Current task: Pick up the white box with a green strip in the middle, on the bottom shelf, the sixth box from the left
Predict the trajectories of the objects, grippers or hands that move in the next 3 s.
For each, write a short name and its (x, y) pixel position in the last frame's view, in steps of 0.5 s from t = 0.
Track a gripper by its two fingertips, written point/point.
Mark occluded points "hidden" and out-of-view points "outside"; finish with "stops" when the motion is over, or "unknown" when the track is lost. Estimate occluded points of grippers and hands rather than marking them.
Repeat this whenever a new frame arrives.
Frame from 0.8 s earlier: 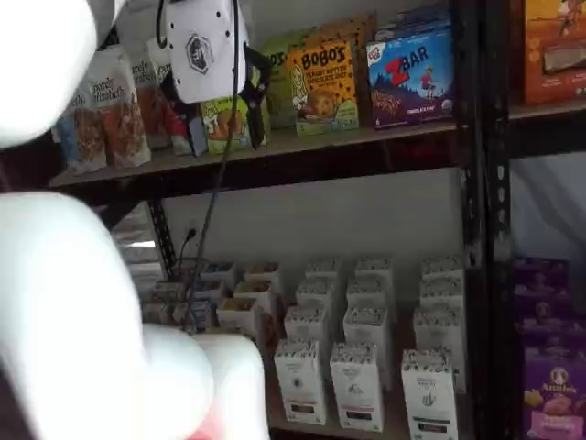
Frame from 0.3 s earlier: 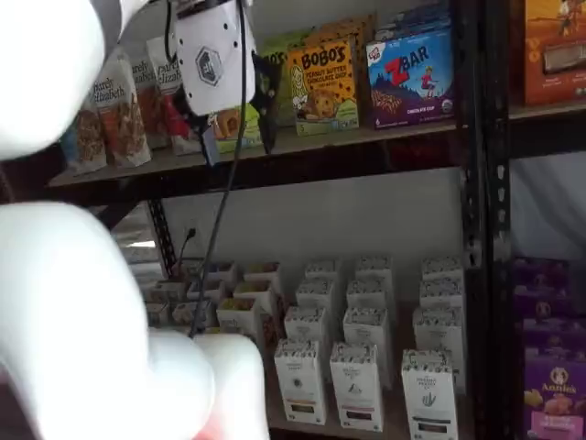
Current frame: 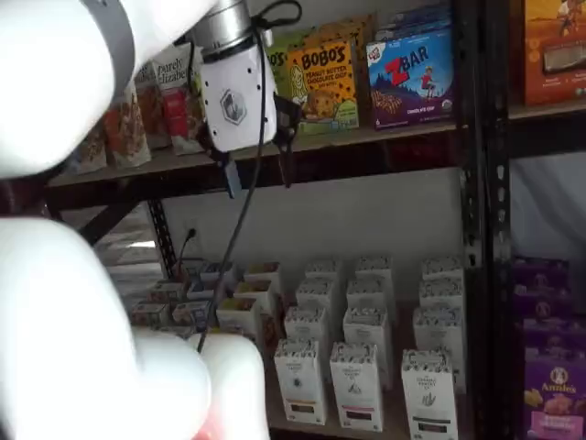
gripper: (237, 185)/(287, 175) (269, 246)/(315, 240) (292, 297)/(337, 293) (301, 329)/(343, 327) (319, 341)/(358, 340) (342, 350)/(380, 348) (355, 348)/(392, 347)

